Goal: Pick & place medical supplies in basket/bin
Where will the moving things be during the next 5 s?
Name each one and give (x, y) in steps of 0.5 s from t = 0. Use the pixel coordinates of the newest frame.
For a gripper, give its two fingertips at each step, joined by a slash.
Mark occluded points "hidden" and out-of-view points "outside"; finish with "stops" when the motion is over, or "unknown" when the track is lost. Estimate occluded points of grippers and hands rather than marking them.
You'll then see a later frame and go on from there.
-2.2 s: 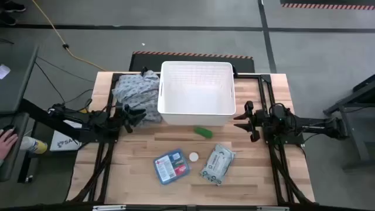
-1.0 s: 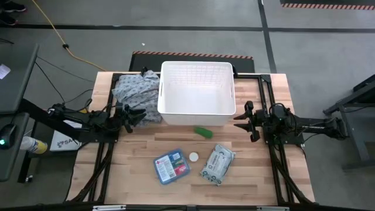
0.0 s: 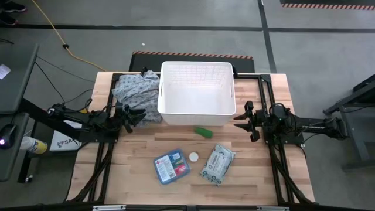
robot's left gripper: (145, 111)/(146, 115) (145, 114)/(144, 116) (135, 104)/(131, 108) (130, 100)/(126, 104) (125, 96)/(121, 102) (125, 96)/(121, 101) (124, 93)/(121, 98) (116, 89)/(111, 94) (117, 86)/(112, 92) (120, 84)/(117, 91) (126, 91)/(126, 98)
robot's right gripper: (234, 124)/(233, 119) (234, 124)/(233, 119) (238, 121)/(236, 116) (268, 111)/(265, 105) (292, 104)/(290, 97) (294, 104)/(292, 97) (295, 101)/(293, 94) (292, 90)/(291, 83) (266, 80)/(265, 73) (256, 85)/(253, 79) (255, 95)/(250, 90)

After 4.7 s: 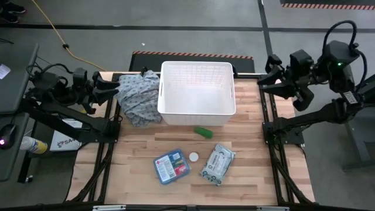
robot's left gripper: (122, 85)/(120, 92) (127, 95)/(128, 102) (124, 99)/(127, 104) (124, 97)/(127, 103) (124, 97)/(127, 103) (124, 98)/(127, 103) (124, 103)/(126, 108) (122, 106)/(124, 112) stops
robot's right gripper: (258, 90)/(254, 85) (248, 99)/(244, 94) (247, 122)/(246, 119) (251, 138)/(252, 135) (250, 160)/(253, 156) (242, 178)/(246, 174) (230, 183)/(234, 179) (225, 178)/(229, 176) (222, 180)/(226, 178) (219, 175)/(224, 173) (223, 176)/(228, 174)

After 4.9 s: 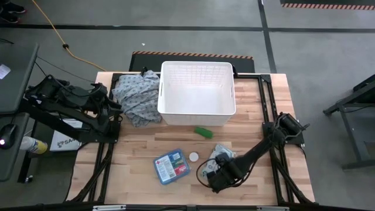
robot's right gripper: (223, 176)/(227, 174) (221, 173)/(226, 172) (222, 173)/(227, 171) (221, 175)/(225, 173) (225, 175)/(229, 173) (224, 175)/(229, 174) (226, 178)/(231, 177) (227, 180)/(232, 179) (225, 179)/(230, 178) (227, 173)/(232, 172) (232, 182)/(238, 181)

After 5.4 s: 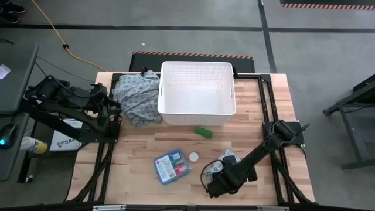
pale blue pack of wipes: (223, 168) (223, 168) (223, 168) (223, 168) (222, 167) (222, 166) (221, 166) (221, 165) (221, 165) (225, 165) (231, 167)
robot's right gripper: (234, 178)/(239, 177) (232, 173)/(238, 172) (233, 174)/(238, 173) (232, 173)/(237, 172) (229, 173)/(234, 172) (228, 174)/(232, 173) (227, 173)/(228, 173) (226, 172)/(226, 172) (227, 170)/(227, 170) (230, 168)/(230, 168) (233, 166)/(233, 166)

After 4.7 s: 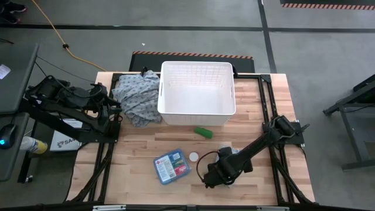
pale blue pack of wipes: (227, 166) (232, 167) (231, 163) (217, 143) (210, 116) (203, 88) (206, 75) (201, 83) (203, 88) (206, 94) (212, 97)
robot's right gripper: (231, 168)/(231, 168) (233, 166)/(233, 166) (232, 163)/(232, 163) (212, 142)/(212, 142) (202, 115)/(202, 115) (202, 83)/(202, 83) (203, 68)/(203, 68) (199, 75)/(199, 75) (198, 81)/(198, 81) (200, 86)/(200, 86) (206, 89)/(206, 89)

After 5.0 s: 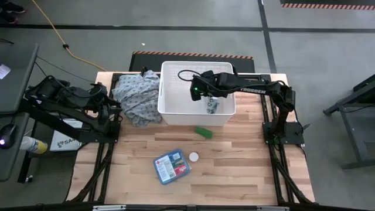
robot's right gripper: (206, 89)/(206, 89) (206, 90)/(206, 90) (204, 94)/(204, 94) (205, 93)/(205, 93) (204, 94)/(204, 94) (204, 93)/(204, 93) (203, 94)/(203, 94) (196, 91)/(196, 91) (178, 87)/(178, 87) (162, 85)/(162, 85) (153, 97)/(153, 97)

